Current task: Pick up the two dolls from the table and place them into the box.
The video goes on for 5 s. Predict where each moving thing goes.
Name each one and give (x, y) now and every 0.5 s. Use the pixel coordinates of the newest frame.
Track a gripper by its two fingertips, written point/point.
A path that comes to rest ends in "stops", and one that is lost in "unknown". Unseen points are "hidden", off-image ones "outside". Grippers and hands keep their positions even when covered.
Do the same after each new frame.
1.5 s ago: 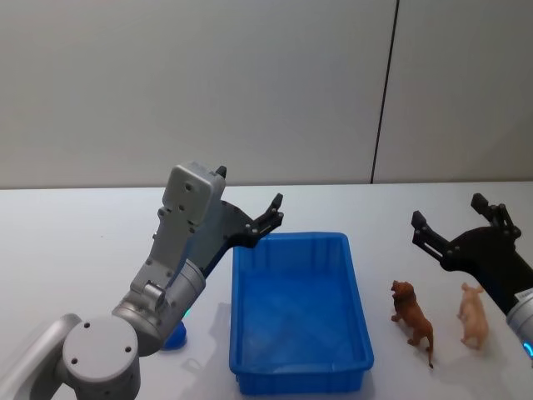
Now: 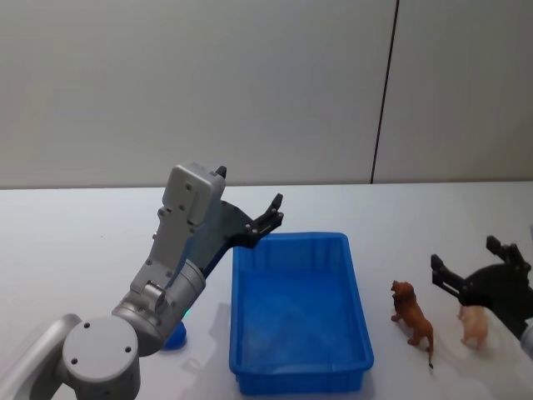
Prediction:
pink toy pig: (473, 316) (473, 316) (473, 316) (472, 311) (470, 302) (441, 288) (394, 271) (347, 254) (294, 324) (283, 342) (283, 342)
robot's right gripper: (436, 265)/(487, 247) (451, 302)/(501, 284) (454, 325)/(502, 309) (448, 331)/(488, 320) (459, 322)/(478, 317) (448, 288)/(467, 282) (407, 263)/(425, 253) (343, 265)/(360, 252) (311, 280)/(344, 250) (332, 276)/(374, 243) (375, 290)/(418, 261)

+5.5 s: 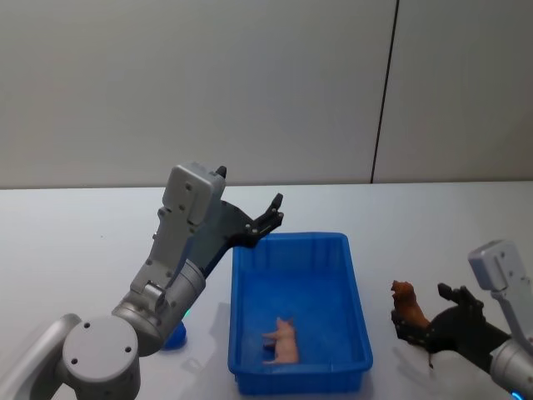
brown toy lion: (412, 317) (412, 317) (412, 316) (400, 290) (376, 261) (334, 278) (319, 325) stops
robot's left gripper: (224, 168)/(277, 195) (224, 168)/(277, 195) (224, 168)/(277, 195) (224, 168)/(277, 195) (224, 168)/(277, 195) (224, 168)/(277, 195) (224, 168)/(277, 195) (224, 168)/(277, 195) (220, 169)/(273, 197) (178, 197)/(234, 219) (138, 250)/(195, 268)
robot's right gripper: (396, 319)/(439, 293) (402, 338)/(440, 315) (412, 339)/(431, 327) (412, 321)/(424, 314) (381, 283)/(393, 274) (329, 278)/(349, 261) (325, 283)/(363, 252) (357, 277)/(400, 247) (379, 277)/(422, 249) (386, 277)/(429, 249) (388, 277)/(431, 249)

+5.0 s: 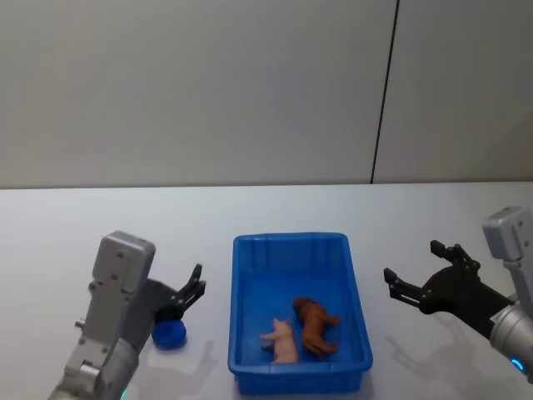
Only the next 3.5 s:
blue toy duck: (170, 331) (170, 331) (170, 331) (170, 330) (176, 329) (178, 327) (188, 296) (228, 244)
robot's left gripper: (138, 250)/(195, 268) (127, 276)/(181, 294) (139, 288)/(187, 306) (152, 307)/(197, 325) (156, 317)/(193, 332) (162, 318)/(187, 328) (173, 289)/(194, 299) (213, 229)/(229, 239)

